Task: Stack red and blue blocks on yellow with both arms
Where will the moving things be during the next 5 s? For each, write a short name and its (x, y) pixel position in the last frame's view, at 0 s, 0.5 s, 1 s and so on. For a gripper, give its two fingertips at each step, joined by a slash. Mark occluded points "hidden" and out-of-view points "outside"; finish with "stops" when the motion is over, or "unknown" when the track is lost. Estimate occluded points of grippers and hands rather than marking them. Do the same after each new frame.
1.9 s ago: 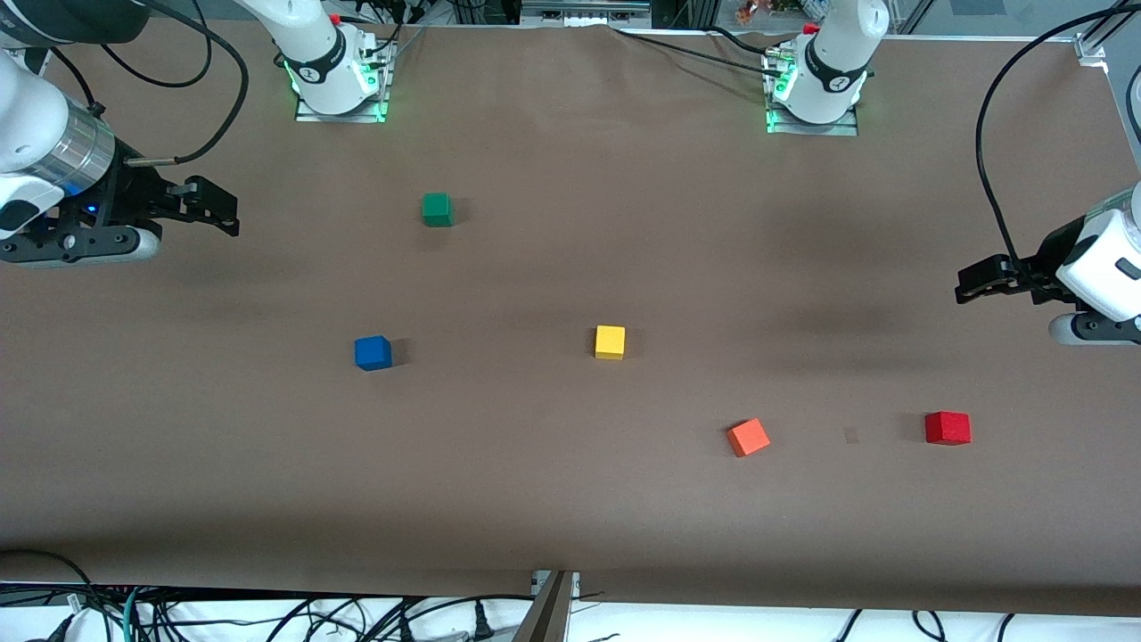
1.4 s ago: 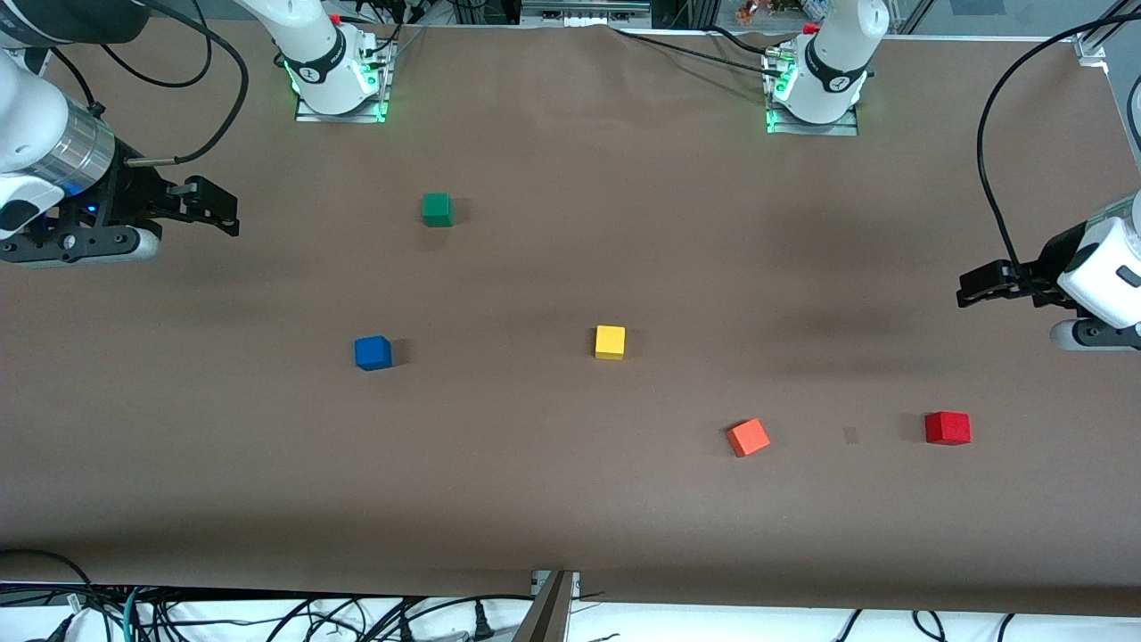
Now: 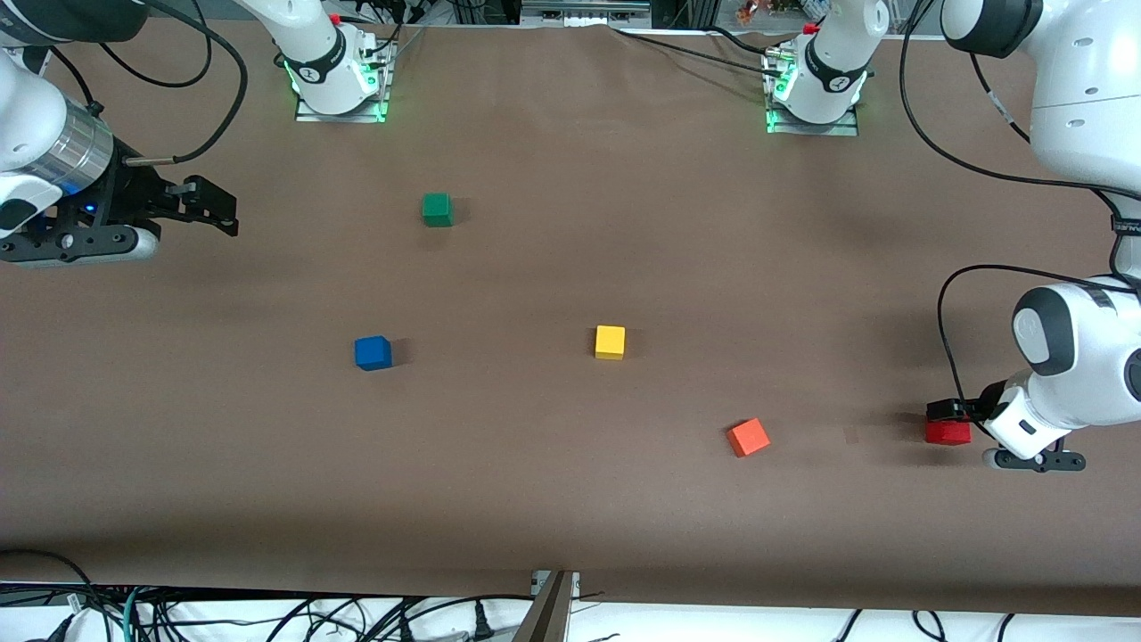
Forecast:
red block: (947, 428) (947, 428) (947, 428) (919, 447) (816, 409) (710, 368) (627, 338) stops
robot's left gripper: (932, 418)/(983, 419) (929, 416)/(979, 420) (930, 420)/(965, 422) (906, 437)/(936, 441) (771, 409)/(802, 411) (637, 350)/(667, 352) (606, 329)/(635, 333) stops
robot's right gripper: (162, 235)/(233, 230) (162, 235)/(233, 230) (162, 235)/(233, 230) (162, 235)/(233, 230) (162, 235)/(232, 230) (162, 235)/(232, 230) (161, 235)/(231, 230) (159, 235)/(229, 231) (194, 251)/(261, 245) (294, 333)/(350, 324) (334, 359)/(382, 351)

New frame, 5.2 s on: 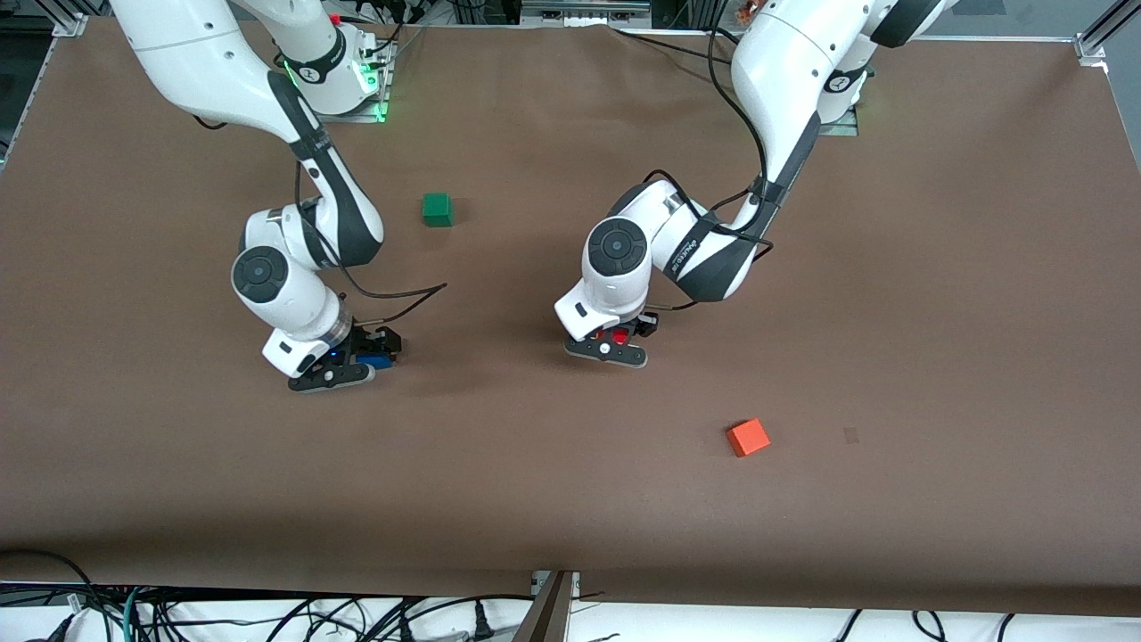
blue block: (373, 353) (373, 353) (371, 348) (397, 325) (441, 309) (499, 307) (578, 304) (619, 308) (622, 316) stops
robot's left gripper: (599, 328)/(627, 334) (599, 328)/(627, 334) (599, 328)/(627, 333) (600, 328)/(629, 333) (605, 333)/(654, 338) (734, 390)/(795, 385) (882, 373)/(951, 361) (989, 367)/(1062, 358) (981, 352)/(1054, 343) (972, 308)/(1045, 299) (970, 299)/(1038, 289)
robot's right gripper: (343, 364)/(390, 357) (363, 365)/(389, 360) (357, 357)/(386, 352) (377, 327)/(410, 324) (417, 314)/(451, 313) (479, 310)/(512, 311) (573, 304)/(604, 309) (602, 312)/(633, 315) (606, 324)/(637, 325) stops

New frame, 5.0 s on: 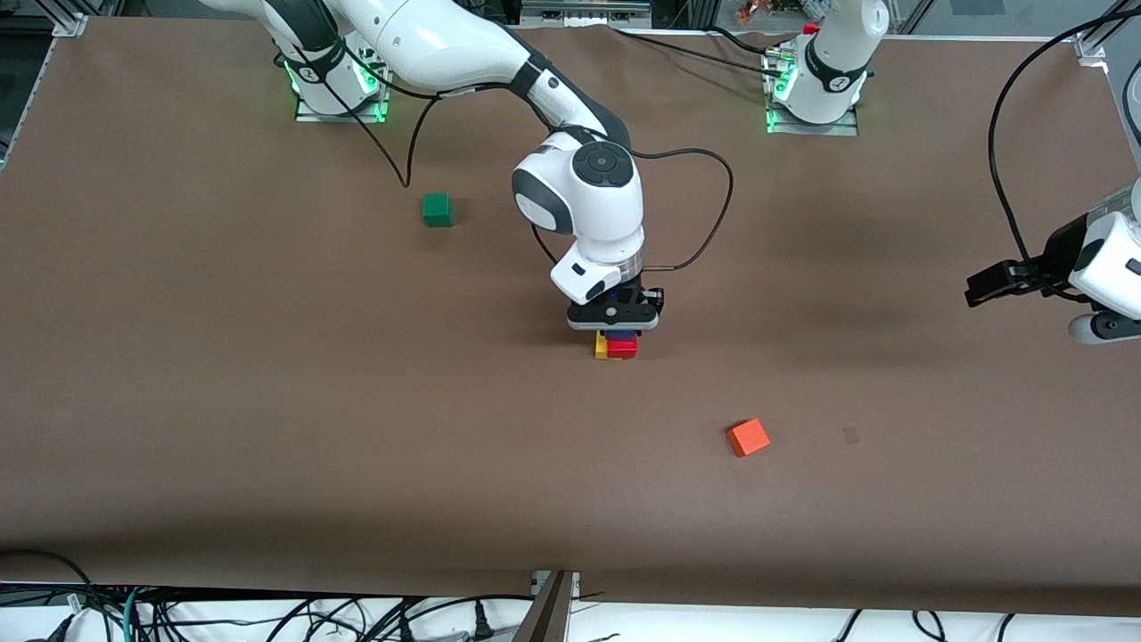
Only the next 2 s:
robot's right gripper: (604, 332)/(637, 332) (592, 331)/(641, 332) (544, 314)/(602, 320) (415, 288)/(479, 293) (295, 254)/(362, 253)

